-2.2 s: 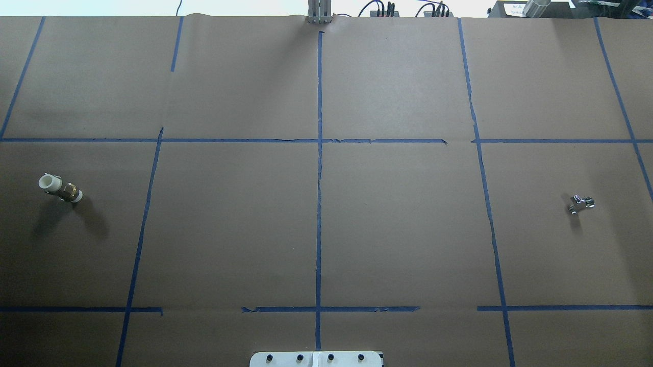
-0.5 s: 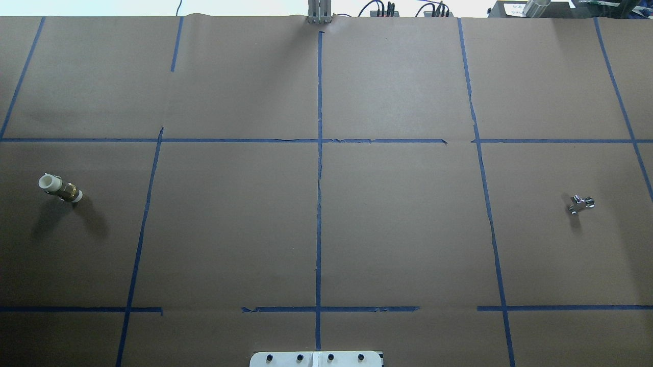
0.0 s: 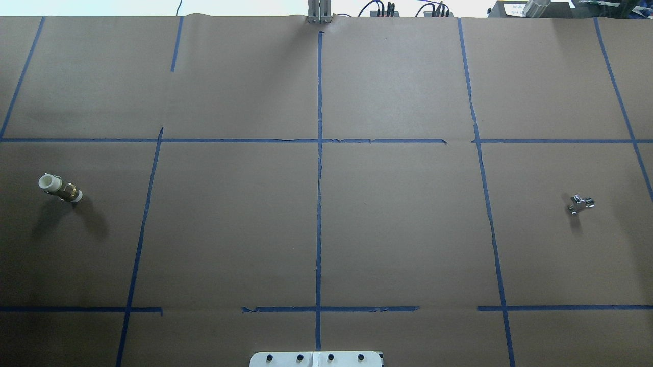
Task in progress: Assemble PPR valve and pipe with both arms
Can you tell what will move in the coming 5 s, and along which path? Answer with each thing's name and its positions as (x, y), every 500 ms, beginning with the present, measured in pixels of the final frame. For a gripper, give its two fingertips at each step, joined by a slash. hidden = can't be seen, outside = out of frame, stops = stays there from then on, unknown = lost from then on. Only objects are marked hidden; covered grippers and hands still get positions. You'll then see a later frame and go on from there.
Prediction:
white and brass PPR pipe fitting: (61, 189) (61, 189) (61, 189) (61, 189) (61, 189) (62, 188) (64, 187) (78, 178) (149, 169) (250, 177) (308, 182)
robot's left gripper: outside outside/(29, 169) (19, 179)/(59, 176) (34, 186)/(72, 185) (35, 183)/(71, 182) (36, 182)/(69, 181) (48, 182)/(63, 182) (60, 172)/(75, 172) (154, 160)/(170, 159) (270, 171)/(286, 170) (308, 180)/(323, 179)

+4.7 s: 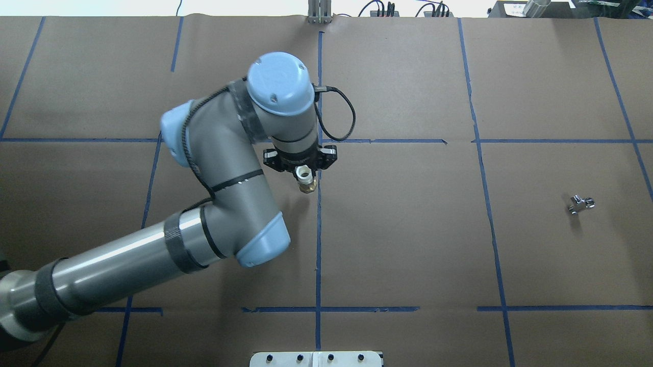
white and brass PPR pipe fitting: (305, 179) (312, 184) (319, 189) stops
small chrome valve: (581, 204) (581, 204) (581, 204) (581, 204) (581, 204) (581, 204) (581, 204) (581, 204) (579, 204) (575, 202) (555, 194)
robot's left gripper: (295, 172)/(310, 171) (312, 181)/(327, 181) (312, 182)/(327, 181) (311, 184)/(327, 184) (302, 183)/(339, 182) (287, 179)/(329, 176) (265, 183)/(308, 179) (263, 183)/(307, 178) stops
robot's right gripper: outside outside outside outside outside (645, 197)/outside (593, 203)/(624, 195) (565, 211)/(596, 202) (561, 211)/(591, 203) (566, 211)/(584, 206) (558, 204)/(567, 201)

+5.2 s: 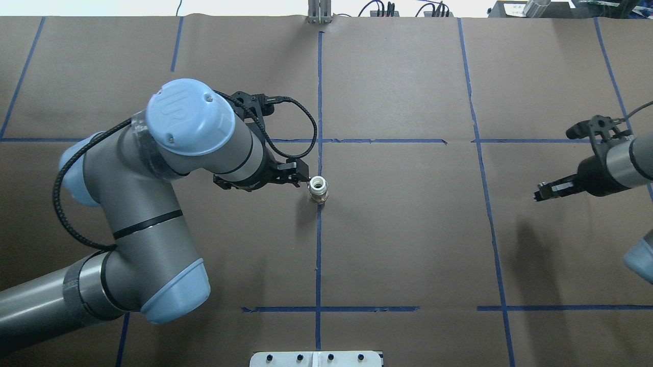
small chrome valve: (546, 191) (410, 184) (339, 181) (316, 178) (312, 175) (314, 178) stops
robot's left gripper: (252, 186)/(296, 182) (228, 191)/(272, 187) (207, 199)/(251, 195) (197, 203)/(240, 199) stops
robot's right gripper: (531, 197)/(540, 195) (411, 187)/(422, 188) (326, 183)/(338, 187) (305, 177)/(317, 182) (304, 175)/(315, 180) (308, 177)/(318, 182) (310, 178)/(320, 183) (310, 178)/(321, 183) (311, 179)/(322, 185) (310, 181)/(324, 187) (301, 173)/(333, 188)

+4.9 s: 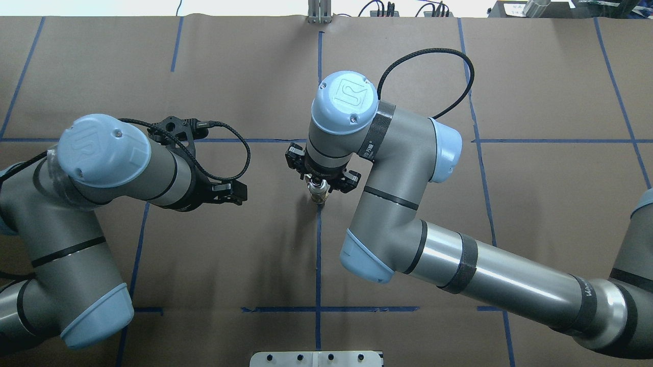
robot's left gripper: (196, 204)/(239, 200) (182, 199)/(225, 198) (126, 186)/(168, 191) (25, 169)/(64, 180) outside outside outside outside outside outside outside
robot's right gripper: (303, 176)/(330, 189) (340, 167)/(380, 187) (460, 175)/(504, 186) (579, 172)/(623, 172) outside outside outside outside outside outside outside

